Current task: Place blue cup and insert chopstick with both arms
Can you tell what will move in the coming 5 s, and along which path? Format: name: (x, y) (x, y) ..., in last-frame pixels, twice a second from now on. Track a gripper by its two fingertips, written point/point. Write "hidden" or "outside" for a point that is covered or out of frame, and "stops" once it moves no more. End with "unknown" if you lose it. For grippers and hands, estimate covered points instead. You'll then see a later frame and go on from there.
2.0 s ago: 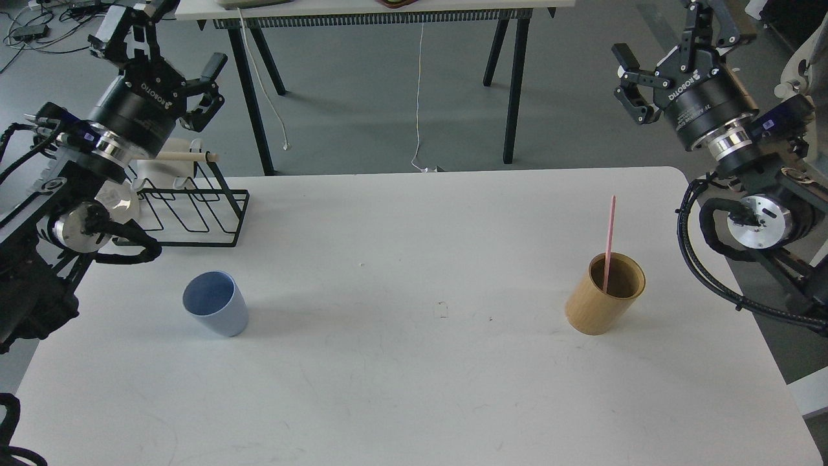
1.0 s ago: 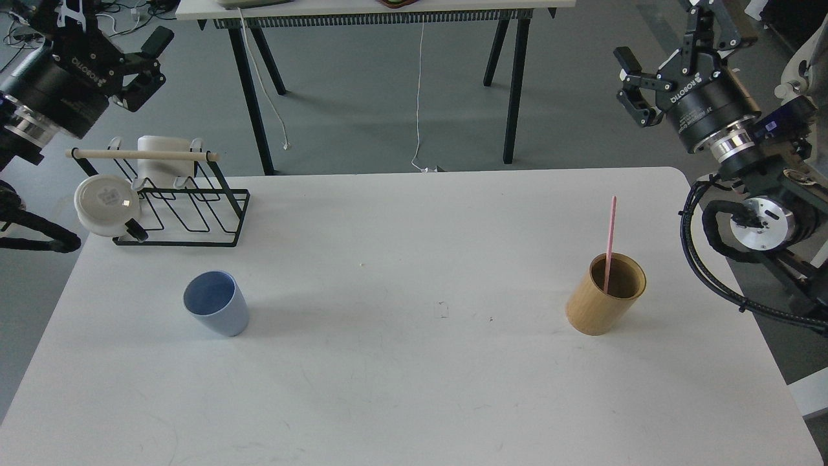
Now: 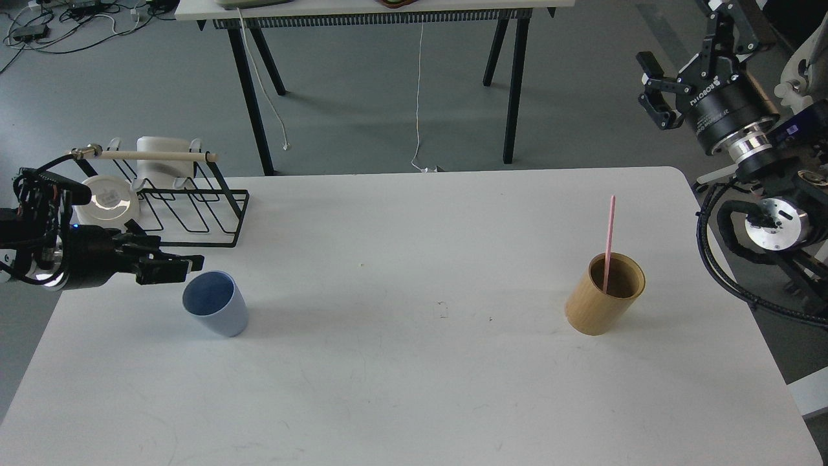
blue cup: (216, 304) (216, 304) (216, 304) (212, 305) (238, 268) (314, 216) (366, 251) (408, 277) (413, 287) (411, 286) (409, 298)
robot's left gripper: (197, 260)/(156, 242) (201, 281)/(161, 267) (196, 296)/(175, 289) (191, 293)/(191, 293) (210, 263)/(210, 263) (305, 193)/(305, 193) (355, 241)/(355, 241) (410, 257)/(410, 257) (408, 268)/(407, 265) (408, 267)/(406, 263) (405, 278)/(404, 275)
robot's right gripper: outside/(643, 50) outside/(648, 49) outside/(647, 49) outside/(646, 55) outside/(655, 54) outside/(737, 28) outside/(762, 31) outside/(770, 41) outside/(768, 41) stops

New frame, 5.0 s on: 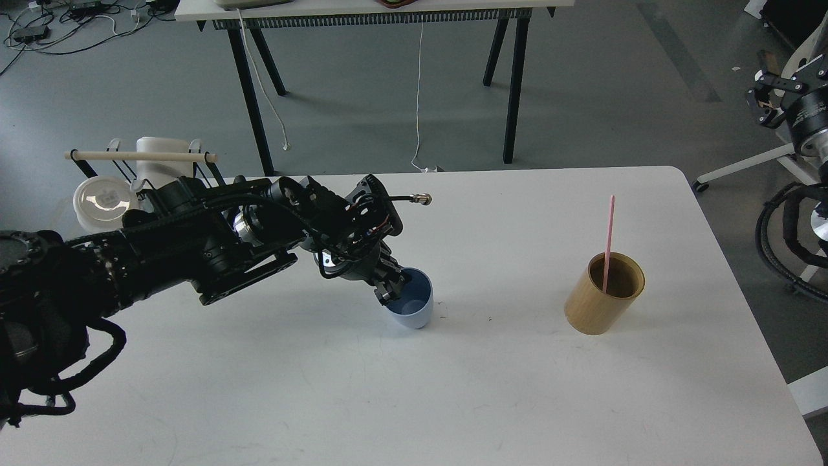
pink chopstick: (608, 255) (608, 255) (608, 255) (608, 255) (608, 255) (608, 255) (608, 255) (608, 255) (608, 255) (605, 234) (589, 175)
robot's left gripper: (406, 278)/(405, 275) (408, 281)/(404, 273) (412, 282)/(404, 264) (414, 266)/(398, 232) (399, 154)/(369, 141) (277, 35)/(273, 72) (277, 53)/(274, 91) (282, 68)/(279, 105) (283, 77)/(280, 113) (292, 81)/(289, 117) (300, 84)/(297, 121)
robot's right gripper: outside/(766, 48) outside/(766, 48) outside/(759, 50) outside/(756, 50) outside/(723, 34) (716, 57)/(738, 80) (669, 193)/(711, 178) (594, 219)/(626, 208) (587, 212)/(594, 210) (599, 197)/(599, 197) (627, 145)/(627, 145)

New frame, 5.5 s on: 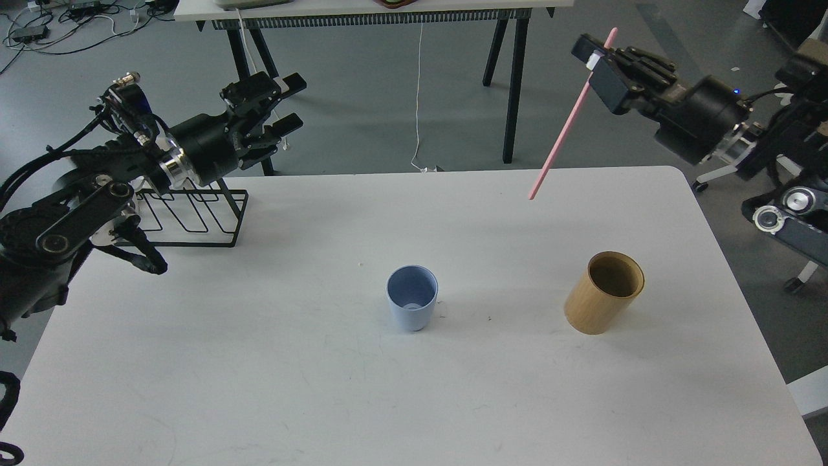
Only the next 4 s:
pink chopstick: (573, 114) (428, 192) (397, 217) (396, 218) (398, 224) (405, 248) (408, 260) stops
robot's left gripper: (298, 86)/(294, 123) (270, 83)/(267, 120) (268, 85)/(265, 122) (268, 86)/(265, 124) (268, 87)/(265, 124) (269, 87)/(266, 125) (272, 85)/(269, 123) (255, 62)/(263, 106) unknown
robot's right gripper: (553, 42)/(553, 42) (404, 133)/(404, 133) (370, 165)/(371, 164) (363, 169)/(369, 164) (366, 175)/(376, 166) (362, 181)/(385, 159) (446, 23)/(477, 32) outside/(549, 50) unknown

